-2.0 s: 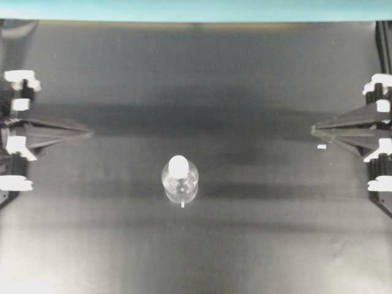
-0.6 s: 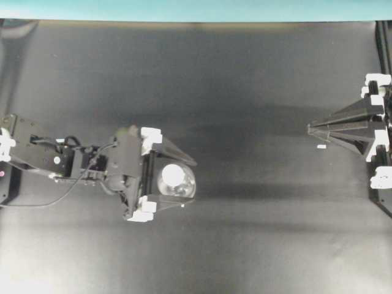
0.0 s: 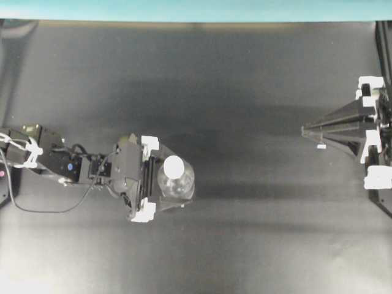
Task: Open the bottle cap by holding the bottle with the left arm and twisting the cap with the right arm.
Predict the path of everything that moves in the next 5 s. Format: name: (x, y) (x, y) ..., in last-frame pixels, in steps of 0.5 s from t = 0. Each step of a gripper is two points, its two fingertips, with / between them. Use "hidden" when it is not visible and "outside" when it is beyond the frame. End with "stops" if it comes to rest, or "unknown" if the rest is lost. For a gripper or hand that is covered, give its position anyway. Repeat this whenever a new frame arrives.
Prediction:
robot's right gripper: (309, 134)/(309, 128) (297, 155)/(297, 150) (242, 184)/(250, 142) (175, 170)/(209, 141) (164, 175)/(196, 149) (172, 174)/(189, 160) (172, 175)/(182, 155) (181, 178)/(175, 156) (183, 180)/(174, 159) (187, 182)/(176, 157) (198, 187)/(188, 144)

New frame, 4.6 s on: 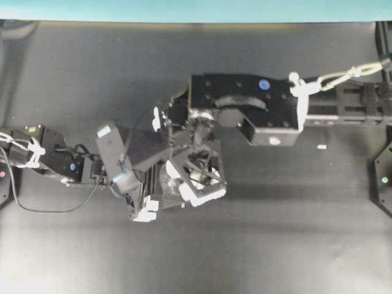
robot's right gripper: (192, 189)/(178, 155) (192, 185)/(191, 140) (166, 177)/(199, 146) (164, 183)/(194, 155) (173, 176)/(188, 159) (183, 180)/(182, 157) (187, 177)/(177, 156) (189, 178)/(179, 157) (197, 191)/(182, 149) (191, 177)/(199, 129) (166, 175)/(193, 138)

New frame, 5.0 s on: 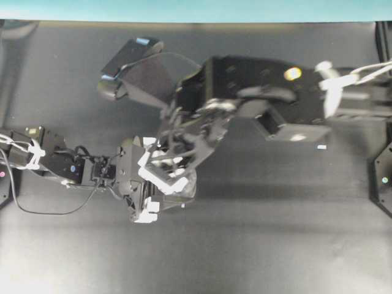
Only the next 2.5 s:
robot's right gripper: (166, 175)/(194, 137) (170, 180)/(194, 148) (174, 173)/(186, 155) (185, 181)/(182, 159) (189, 181)/(181, 160) (196, 192)/(182, 148)

